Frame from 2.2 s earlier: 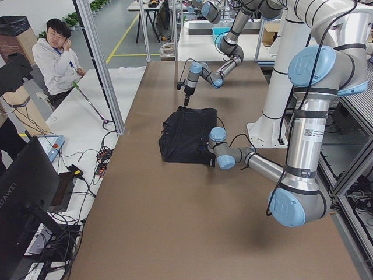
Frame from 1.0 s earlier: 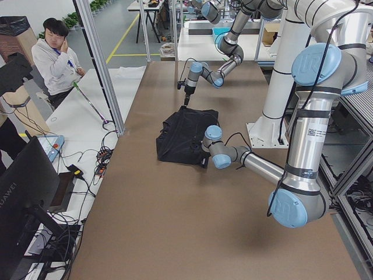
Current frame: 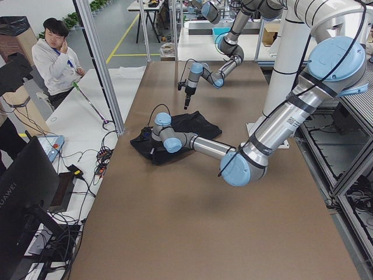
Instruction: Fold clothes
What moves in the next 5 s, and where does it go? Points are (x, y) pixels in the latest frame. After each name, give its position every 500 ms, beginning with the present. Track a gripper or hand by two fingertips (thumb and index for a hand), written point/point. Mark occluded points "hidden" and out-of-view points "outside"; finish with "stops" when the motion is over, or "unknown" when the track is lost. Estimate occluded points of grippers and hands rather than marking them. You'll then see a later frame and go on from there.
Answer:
black shirt: (174, 136) (171, 138) (168, 139) (168, 139) (168, 139) (168, 139) (168, 139) (169, 139) (175, 138) (182, 135) (183, 135)
left gripper: (185, 110)/(186, 108) (185, 110)/(187, 108) (185, 110)/(187, 109) (186, 112)/(188, 110) (187, 115)/(189, 114) (188, 116)/(189, 115) (188, 116)/(190, 115) (192, 117)/(194, 116) (201, 118)/(202, 117) (209, 116)/(210, 115) (209, 116)/(211, 115)
right gripper: (153, 163)/(156, 163) (139, 157)/(142, 156) (126, 150)/(128, 149) (122, 150)/(126, 152) (127, 155)/(130, 156) (130, 157)/(133, 157) (132, 158)/(135, 158) (133, 158)/(136, 159) stops
hand on the left: (65, 44)/(65, 38) (65, 44)/(65, 39) (65, 45)/(65, 40) (65, 44)/(66, 38) (65, 45)/(65, 41) (65, 45)/(65, 41) (65, 45)/(66, 40) (65, 44)/(65, 40) (65, 45)/(64, 41) (68, 48)/(67, 46) (74, 58)/(75, 57)

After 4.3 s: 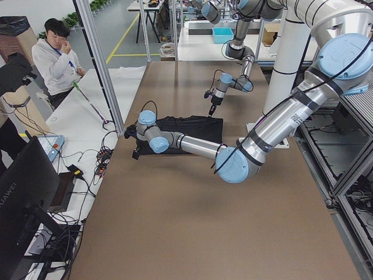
left gripper: (209, 117)/(210, 116) (209, 116)/(211, 115) (209, 115)/(211, 114) (211, 117)/(213, 116) (214, 122)/(217, 121) stops
hand on the left: (65, 45)/(64, 41) (71, 54)/(72, 53) (78, 64)/(80, 64) (82, 71)/(86, 73) (83, 74)/(87, 76) (83, 74)/(87, 76) (83, 74)/(87, 76) (83, 74)/(87, 76) (84, 74)/(88, 76) (89, 69)/(92, 71) (92, 66)/(95, 69)
hand on the right: (78, 71)/(82, 75) (79, 71)/(83, 75) (80, 71)/(83, 75) (81, 71)/(84, 75) (81, 72)/(84, 75) (81, 72)/(84, 75) (81, 72)/(84, 75) (80, 72)/(83, 74) (79, 71)/(82, 73) (87, 67)/(90, 69) (95, 65)/(98, 67)

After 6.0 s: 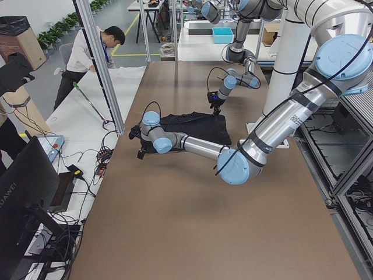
left gripper: (213, 116)/(216, 115) (205, 118)/(208, 116) (197, 119)/(200, 118) (193, 118)/(195, 117) (188, 117)/(191, 116) (182, 117)/(185, 115) (175, 117)/(177, 116) (172, 115)/(174, 113) (169, 112)/(171, 111) (176, 111)/(178, 111) (185, 111)/(187, 112)
right gripper: (138, 158)/(142, 159) (138, 158)/(143, 160) (139, 158)/(143, 160) (138, 158)/(143, 159) (138, 157)/(143, 159) (138, 157)/(143, 158) (139, 156)/(144, 158) (144, 154)/(148, 156) (148, 153)/(153, 155) (178, 150)/(182, 152) (206, 147)/(210, 149)
hand on the left: (94, 68)/(96, 71) (94, 68)/(96, 71) (94, 68)/(96, 71) (94, 68)/(96, 71) (94, 68)/(96, 71) (92, 65)/(94, 67) (87, 60)/(90, 62) (84, 63)/(87, 65) (80, 66)/(84, 67) (79, 66)/(83, 67) (76, 65)/(80, 66)
hand on the right: (113, 66)/(118, 68) (114, 66)/(118, 68) (114, 66)/(118, 68) (115, 66)/(119, 68) (115, 66)/(119, 68) (107, 64)/(109, 66) (91, 61)/(90, 64) (88, 63)/(88, 66) (86, 64)/(85, 68) (82, 64)/(84, 68) (78, 63)/(80, 67)

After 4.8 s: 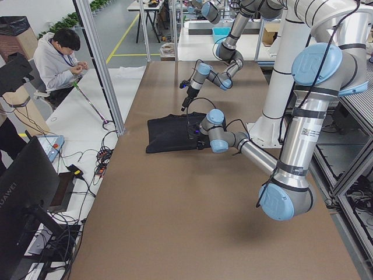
left gripper: (181, 111)/(184, 111) (189, 112)/(193, 113) (195, 113)/(199, 114) (197, 111)/(200, 112) (198, 110)/(201, 110) (199, 109)/(202, 109) (199, 109)/(202, 109) (202, 110)/(204, 110) (206, 111)/(208, 112) (210, 113)/(212, 113) (212, 114)/(215, 114)
right gripper: (198, 149)/(202, 150) (217, 145)/(221, 147) (229, 142)/(233, 145) (229, 143)/(233, 145) (228, 143)/(232, 146) (227, 143)/(231, 146) (226, 143)/(229, 145) stops
hand on the left: (79, 66)/(82, 67) (73, 64)/(77, 65) (70, 62)/(74, 62) (73, 59)/(76, 59) (75, 57)/(79, 55) (78, 57)/(81, 56) (80, 60)/(83, 61) (81, 64)/(84, 66) (81, 68)/(85, 70) (82, 73)/(85, 74) (82, 75)/(86, 76)
hand on the right: (80, 64)/(83, 68) (75, 62)/(77, 65) (72, 60)/(74, 62) (75, 58)/(77, 58) (77, 57)/(79, 55) (78, 57)/(81, 55) (77, 58)/(81, 58) (77, 60)/(81, 61) (77, 62)/(81, 63) (77, 63)/(82, 66) (76, 64)/(81, 67)

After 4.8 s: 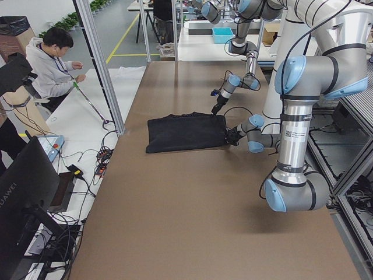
green-handled reacher tool: (92, 105) (92, 105) (92, 105) (92, 105) (92, 105) (92, 105) (92, 105) (90, 104) (86, 103) (82, 102) (82, 103)
left gripper: (212, 114)/(214, 114) (212, 113)/(215, 114) (213, 113)/(215, 113) (215, 110)/(217, 111) (220, 104)/(223, 104) (216, 102)/(218, 102) (199, 104)/(201, 104) (188, 106)/(190, 107) (182, 110)/(184, 110) (176, 113)/(178, 113) (178, 113)/(181, 113)
right gripper: (226, 142)/(228, 144) (226, 141)/(229, 143) (227, 140)/(229, 142) (227, 136)/(229, 138) (227, 127)/(229, 128) (218, 123)/(221, 124) (199, 126)/(202, 127) (187, 130)/(190, 131) (179, 134)/(182, 135) (172, 138)/(175, 140) (172, 139)/(176, 141)
hand on the left: (82, 75)/(86, 76) (82, 75)/(86, 76) (82, 75)/(86, 76) (81, 75)/(85, 77) (81, 76)/(84, 77) (78, 78)/(81, 80) (72, 84)/(75, 86) (68, 86)/(70, 89) (63, 85)/(65, 89) (59, 84)/(61, 88) (59, 85)/(61, 90)

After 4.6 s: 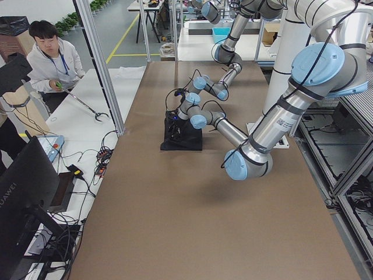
green-handled reacher tool: (82, 102) (82, 103) (82, 103) (81, 102) (80, 101) (79, 100) (79, 98) (79, 96) (78, 93) (77, 90) (76, 88)
left gripper: (175, 113)/(177, 114) (179, 112)/(181, 113) (183, 112)/(185, 112) (182, 112)/(184, 112) (178, 112)/(180, 112) (174, 112)/(176, 113) (167, 112)/(170, 113) (161, 111)/(163, 112) (165, 97)/(168, 97) (170, 83)/(173, 83) (174, 72)/(177, 71)
right gripper: (171, 139)/(174, 140) (172, 139)/(176, 141) (173, 140)/(177, 141) (173, 140)/(178, 142) (173, 140)/(178, 142) (174, 140)/(178, 142) (174, 139)/(178, 141) (174, 140)/(178, 142) (167, 162)/(171, 163) (160, 184)/(164, 185) (154, 202)/(158, 203)
hand on the left: (58, 83)/(60, 88) (59, 85)/(61, 90) (59, 87)/(61, 92) (60, 88)/(62, 94) (61, 90)/(62, 95) (62, 92)/(63, 96) (61, 93)/(62, 98) (61, 94)/(61, 98) (59, 91)/(60, 96) (57, 88)/(58, 93) (55, 86)/(57, 90)
hand on the right: outside outside (93, 66)/(95, 68) (88, 68)/(90, 71) (82, 73)/(82, 76) (75, 77)/(73, 80) stops

